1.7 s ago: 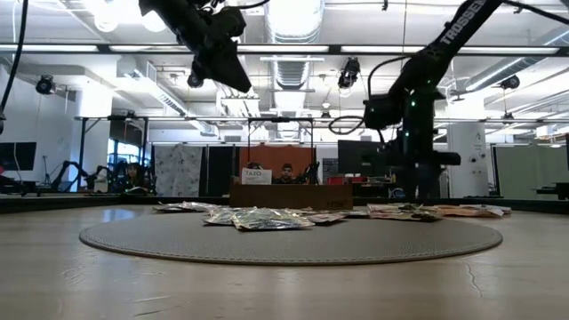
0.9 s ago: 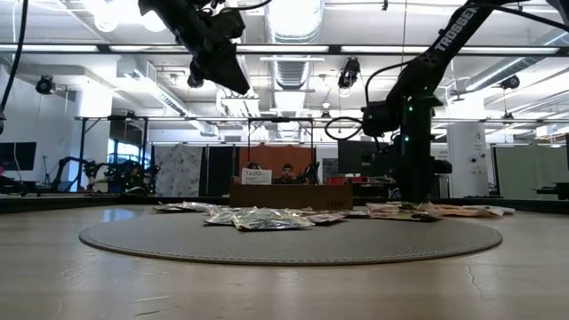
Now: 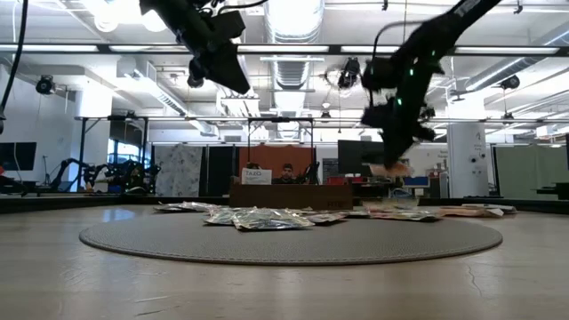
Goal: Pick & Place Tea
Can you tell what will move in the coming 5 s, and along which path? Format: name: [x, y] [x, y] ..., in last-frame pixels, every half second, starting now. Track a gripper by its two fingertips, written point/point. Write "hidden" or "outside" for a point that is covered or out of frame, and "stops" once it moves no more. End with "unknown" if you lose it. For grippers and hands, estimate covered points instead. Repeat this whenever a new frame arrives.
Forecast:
white and orange tea packet: [391, 168] [345, 54] [317, 15] [301, 28] [279, 14] [264, 0] hidden hidden hidden hidden hidden
robot's left gripper: [244, 92]/[247, 89] [270, 60]/[272, 53] [285, 16]/[286, 7] [260, 35]/[263, 26] [233, 33]/[230, 23] [235, 2]/outside outside outside outside outside outside
robot's right gripper: [385, 166]/[385, 166] [322, 53]/[322, 53] [311, 7]/[311, 7] [298, 45]/[298, 45] outside outside outside outside outside outside outside

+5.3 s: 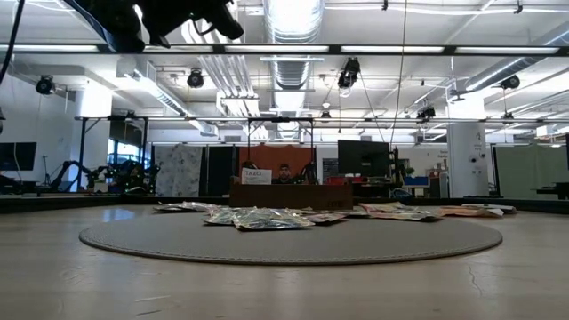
white and orange tea packet: hidden [258, 0] [264, 22] [270, 43] [272, 52] [270, 60] [269, 68] [261, 117] [260, 166] [263, 172] [266, 178]
robot's left gripper: outside outside [271, 58]/[271, 57] [277, 52]/[277, 51] [276, 55]/[276, 54] [275, 61]/[275, 60] [266, 85]/[269, 77] [218, 97]/[224, 87] [196, 115]/[202, 104] stops
robot's right gripper: outside outside [305, 23]/[312, 35] [289, 36]/[293, 55] [279, 42]/[282, 61] [274, 49]/[275, 55] [276, 59]/[276, 59] [264, 106]/[264, 106] [261, 152]/[261, 152] [263, 160]/[263, 160] [265, 162]/[265, 162]

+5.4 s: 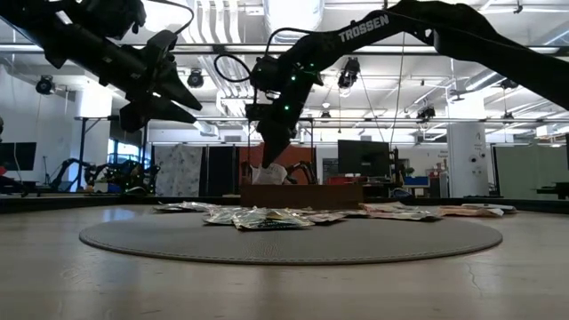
robot's right gripper: [263, 166]/[264, 165] [253, 158]/[256, 157] [272, 166]/[274, 165] [281, 169]/[282, 170] [284, 179]/[286, 180] [283, 178]/[285, 178] [317, 169]/[318, 171] [250, 105]/[253, 107] [310, 113]/[313, 115] [399, 186]/[411, 190] [449, 199]/[471, 203]

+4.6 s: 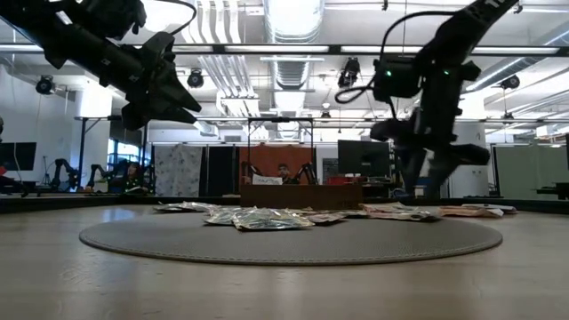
white and orange tea packet: [465, 212] [465, 212] [468, 212] [463, 210] [414, 157] [353, 90] [292, 24] hidden hidden hidden hidden
robot's left gripper: [194, 118]/[199, 108] [194, 118]/[199, 108] [194, 118]/[199, 108] [194, 118]/[199, 108] [196, 116]/[201, 105] [226, 51]/[226, 36] [253, 39]/[252, 21] [256, 48]/[256, 29] [256, 3]/outside outside outside
robot's right gripper: [411, 196]/[428, 200] [459, 199]/[476, 202] [480, 217]/[481, 214] [479, 222]/[478, 221] [414, 155]/[414, 155] [330, 26]/[330, 26] [282, 6]/[282, 7] outside outside outside outside

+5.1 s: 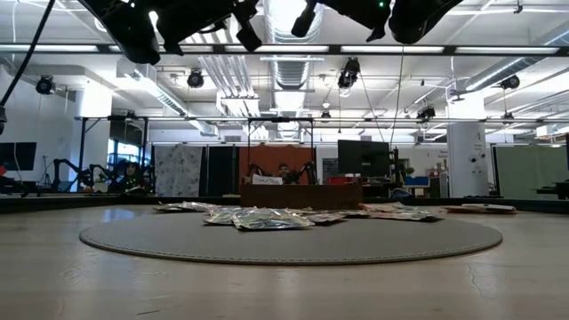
white and orange tea packet: hidden hidden hidden hidden [247, 88] [248, 90] [256, 85] [264, 78] [265, 78] [265, 74] [266, 71]
robot's left gripper: outside outside outside outside [263, 74]/[263, 74] [241, 77]/[241, 77] [246, 81]/[246, 81] [255, 74]/[255, 74] [256, 75]/[256, 75] [246, 83]/[246, 82] [234, 88]/[234, 87]
robot's right gripper: outside outside outside outside/[276, 2] [315, 37]/[317, 52] [297, 53]/[298, 67] [273, 60]/[272, 69] [267, 70]/[267, 78] [267, 72]/[267, 75] [268, 71]/[268, 71] [269, 66]/[269, 66]

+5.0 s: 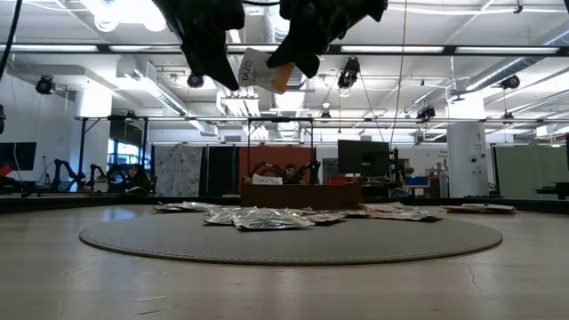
white and orange tea packet: [266, 71] [258, 57] [241, 5] [242, 3] [243, 2] [244, 3] [243, 28] [251, 51] [271, 60] [286, 66] [288, 73]
robot's left gripper: [234, 88]/[234, 87] [223, 65]/[223, 64] [215, 31]/[215, 30] [216, 17]/[216, 5] [238, 8]/outside [236, 2]/[236, 1] [237, 25]/[237, 25] [242, 49]/[242, 48] [273, 62]/[273, 62] [281, 66]/[281, 66] [281, 68]/[282, 68]
robot's right gripper: [269, 66]/[269, 66] [260, 53]/[260, 53] [245, 3]/[245, 4] outside/[245, 0] outside outside/[244, 0] [251, 14]/[252, 22] [288, 36]/[287, 47] [289, 43]/[287, 51] [291, 50]/[290, 56] [291, 57]/[291, 57]

